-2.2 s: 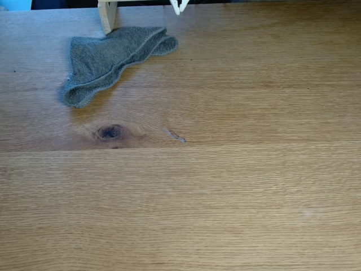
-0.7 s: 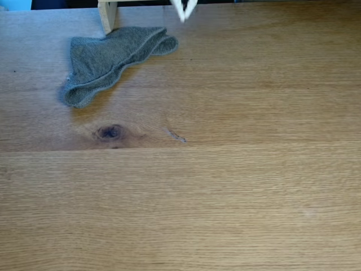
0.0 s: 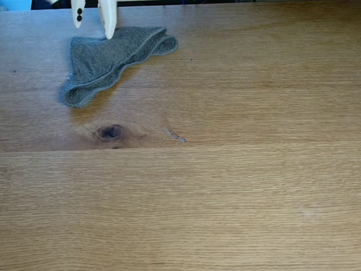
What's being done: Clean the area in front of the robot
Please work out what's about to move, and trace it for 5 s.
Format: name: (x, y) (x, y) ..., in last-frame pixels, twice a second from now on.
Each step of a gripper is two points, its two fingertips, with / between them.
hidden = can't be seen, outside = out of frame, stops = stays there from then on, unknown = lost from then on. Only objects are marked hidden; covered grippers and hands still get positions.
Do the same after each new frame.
gray cloth: (112, 61) (112, 61) (107, 62) (102, 64) (152, 49) (231, 50) (236, 86) (199, 129) (168, 138) (198, 136) (213, 131)
white robot gripper: (78, 28)/(109, 39) (90, 43)/(128, 54) (90, 46)/(115, 54) (90, 49)/(101, 54) (130, 31)/(144, 34) (198, 42)/(219, 33) (205, 86)/(224, 72) (171, 129)/(192, 118) (146, 140)/(161, 131) (174, 139)/(191, 128) (187, 135)/(204, 124)

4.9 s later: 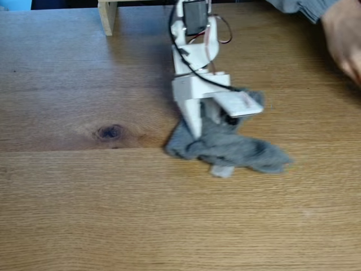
gray cloth: (223, 135) (173, 117) (148, 86) (86, 50) (83, 57) (84, 56) (77, 35) (94, 56) (98, 62) stops
white robot gripper: (197, 139)/(216, 126) (144, 122)/(158, 115) (122, 83)/(135, 79) (68, 39)/(76, 41) (69, 47)/(77, 50) (77, 43)/(84, 46) (69, 16)/(76, 18) (71, 30)/(116, 33) (77, 34)/(117, 41) (139, 33)/(143, 31) (180, 16)/(184, 12)

